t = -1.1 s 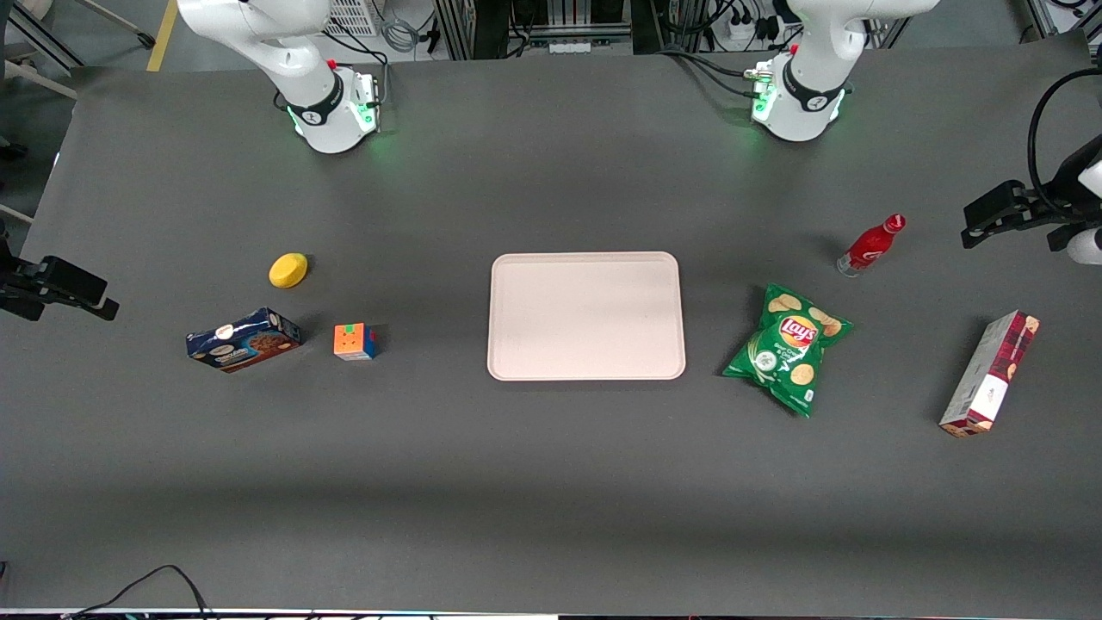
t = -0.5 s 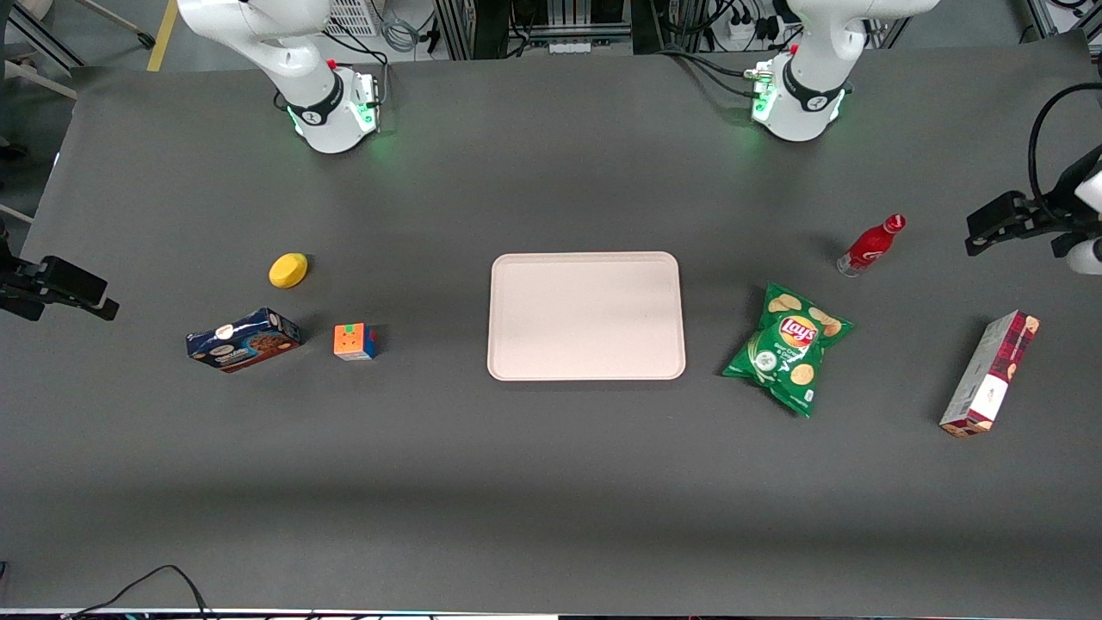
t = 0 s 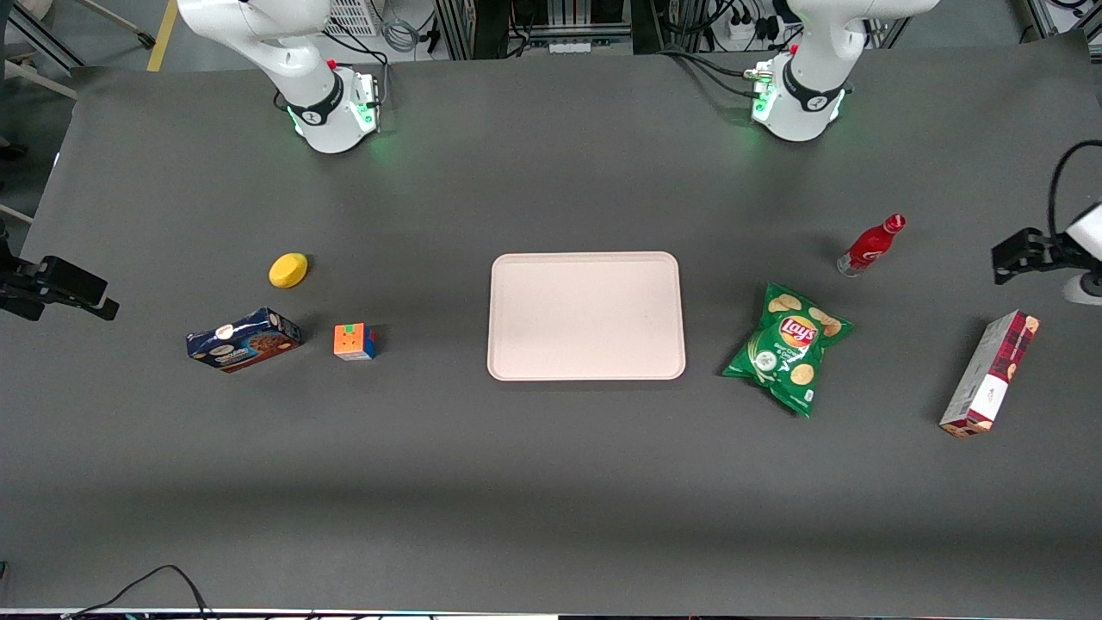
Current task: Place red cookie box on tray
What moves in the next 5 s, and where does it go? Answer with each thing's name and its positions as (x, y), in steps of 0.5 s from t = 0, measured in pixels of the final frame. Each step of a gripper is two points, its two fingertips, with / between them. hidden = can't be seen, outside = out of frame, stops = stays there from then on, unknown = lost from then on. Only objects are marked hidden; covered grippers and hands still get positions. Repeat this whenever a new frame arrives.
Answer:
red cookie box: (990, 374) (990, 374) (990, 374) (990, 374) (990, 374) (990, 374) (992, 379) (970, 360) (862, 325) (747, 302) (698, 305)
gripper: (1002, 279)/(1082, 287) (1025, 298)/(1096, 320) (1007, 333)/(1065, 361) (986, 349)/(1039, 377) (969, 358)/(1017, 383) (978, 371)/(1000, 382) (986, 380)/(997, 386) (973, 360)/(984, 364) (875, 325)/(887, 327) (723, 307)/(735, 307) (678, 305)/(687, 304)

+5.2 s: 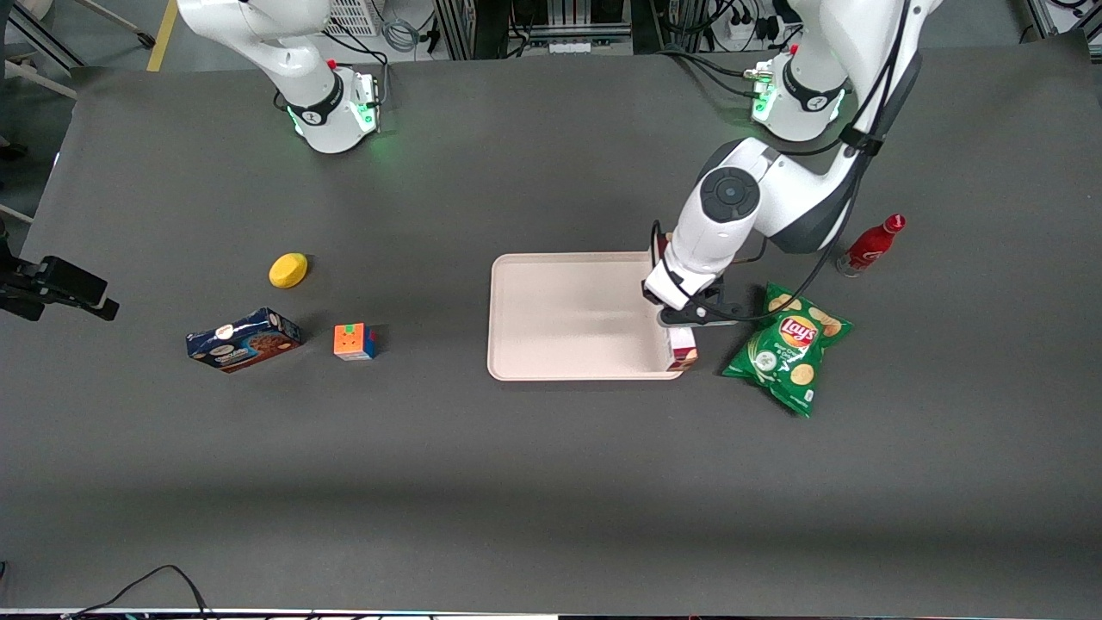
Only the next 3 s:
gripper: (667, 306)/(676, 305) (655, 309)/(664, 309) (652, 312)/(661, 312) (652, 316)/(670, 316) (647, 326)/(695, 323) (734, 342)/(792, 335) (932, 296)/(1005, 286)

